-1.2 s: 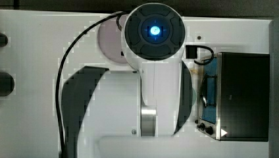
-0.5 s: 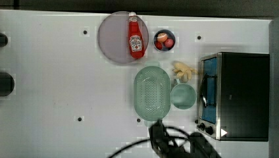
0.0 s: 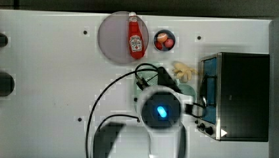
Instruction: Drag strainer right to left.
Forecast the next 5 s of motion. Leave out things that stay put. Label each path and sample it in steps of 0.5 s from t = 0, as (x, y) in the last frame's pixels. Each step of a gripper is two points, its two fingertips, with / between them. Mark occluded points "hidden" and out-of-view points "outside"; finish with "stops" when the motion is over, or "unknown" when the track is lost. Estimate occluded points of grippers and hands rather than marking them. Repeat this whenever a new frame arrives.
green oval strainer: (152, 93) (152, 93) (152, 93) (148, 93) (141, 92) (127, 92) (106, 94) (94, 92) (80, 90) (72, 92) (65, 94)
gripper: (160, 107)/(145, 87) (150, 110)/(143, 92) (147, 96)/(145, 79) (140, 103)/(138, 86) (129, 101)/(127, 84) (112, 101)/(112, 84) (92, 102)/(92, 84) (80, 100)/(79, 82) (65, 96)/(65, 78) (59, 97)/(60, 80) (52, 101)/(53, 83)

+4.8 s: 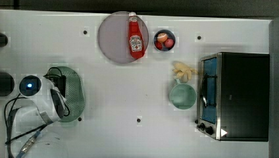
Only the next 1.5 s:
green oval strainer: (67, 94) (61, 94) (59, 94) (58, 94)
gripper: (56, 102)/(57, 85) (49, 103)/(50, 86) (63, 100)/(60, 82) (100, 70)/(89, 47)

